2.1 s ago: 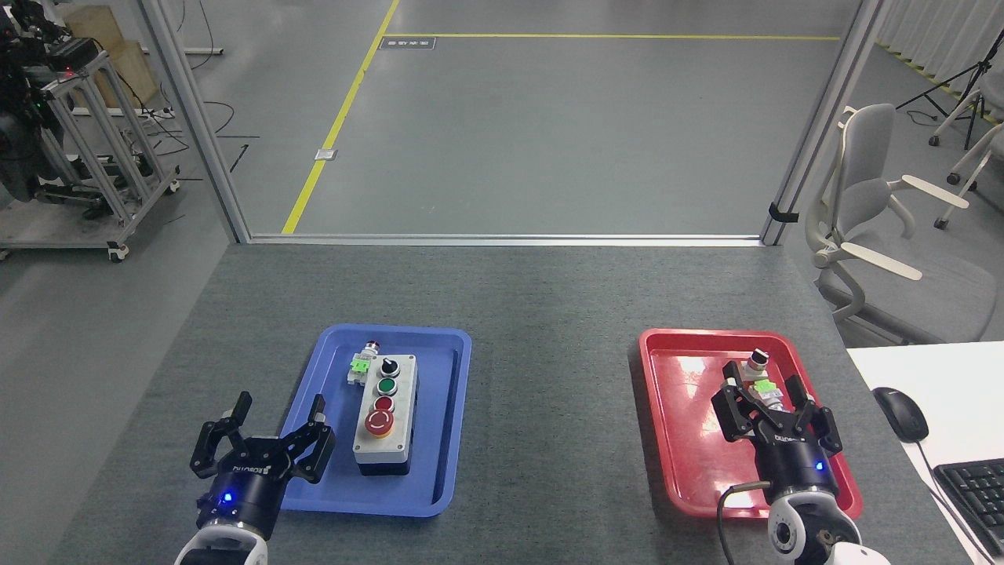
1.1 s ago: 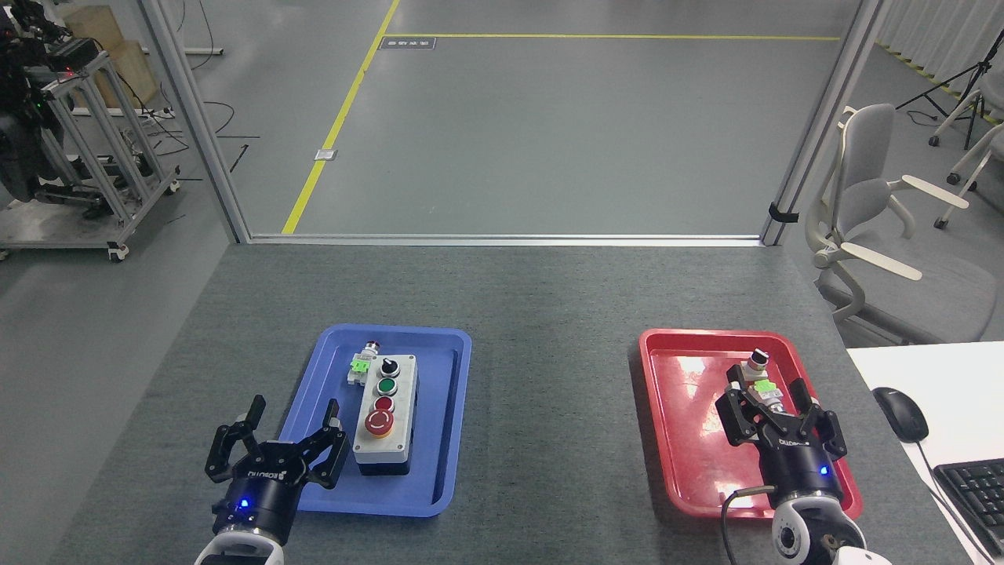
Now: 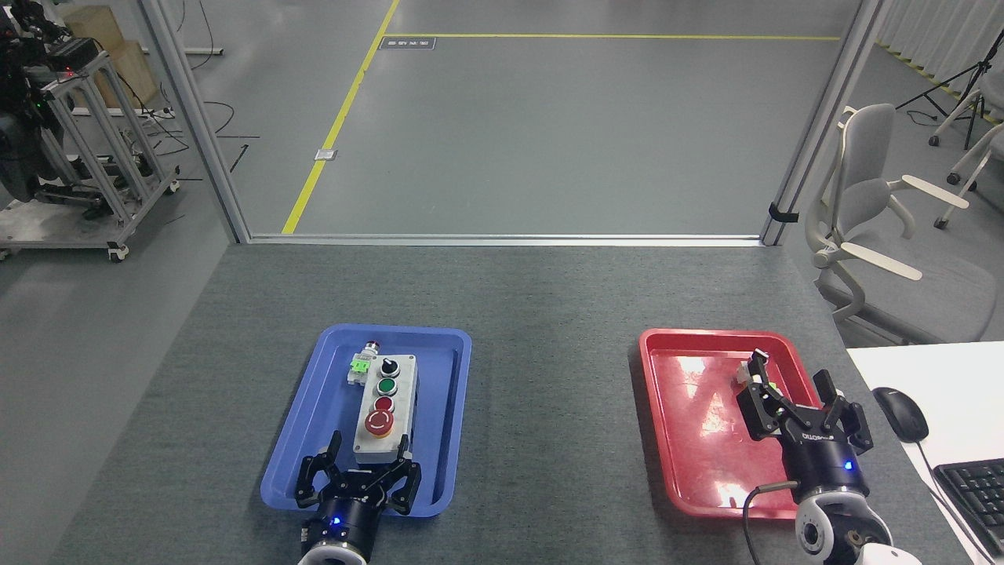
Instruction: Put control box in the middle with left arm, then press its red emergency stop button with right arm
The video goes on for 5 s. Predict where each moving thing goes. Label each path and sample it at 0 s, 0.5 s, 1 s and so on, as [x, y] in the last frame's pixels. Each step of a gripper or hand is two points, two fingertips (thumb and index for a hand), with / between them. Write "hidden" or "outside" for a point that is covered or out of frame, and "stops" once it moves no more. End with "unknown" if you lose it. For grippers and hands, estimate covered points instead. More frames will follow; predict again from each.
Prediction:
grey control box with buttons: [386, 413] [384, 411] [387, 406] [424, 390] [531, 407] [550, 442] [551, 451] stops
left robot hand: [414, 465]/[405, 438] [413, 461]/[405, 438] [420, 455]/[411, 434] [458, 448]/[450, 428] [562, 475]/[552, 452] [576, 510]/[568, 484] [586, 514]/[577, 481] [517, 492]/[509, 456] [413, 446]/[401, 413] [350, 428]/[339, 396] [347, 428]/[337, 397]
robot's left gripper: [337, 433]/[398, 435] [338, 433]/[398, 435] [370, 426]/[388, 426] [417, 409]/[423, 409] [528, 428]/[528, 428] [541, 463]/[541, 463] [507, 454]/[568, 473] [440, 444]/[505, 454] [308, 405]/[376, 406] [265, 393]/[333, 393] [265, 391]/[331, 394]

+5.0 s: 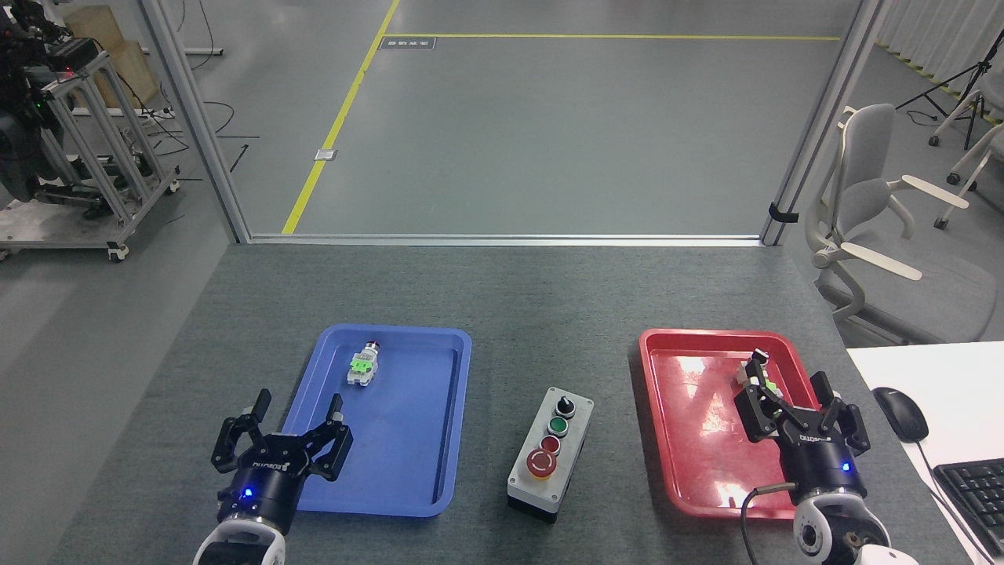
right robot hand: [740, 395]/[751, 363] [740, 395]/[751, 363] [730, 395]/[741, 363] [713, 395]/[722, 363] [646, 380]/[648, 342] [602, 391]/[595, 350] [542, 439]/[531, 401] [530, 456]/[521, 426] [530, 461]/[520, 432] [544, 439]/[536, 408] [632, 358]/[635, 321]
robot's right gripper: [812, 374]/[752, 365] [813, 373]/[753, 364] [800, 370]/[741, 363] [780, 365]/[722, 362] [666, 329]/[639, 334] [596, 346]/[596, 346] [525, 405]/[525, 405] [518, 428]/[518, 428] [519, 436]/[519, 436] [532, 417]/[509, 428] [691, 315]/[644, 317]

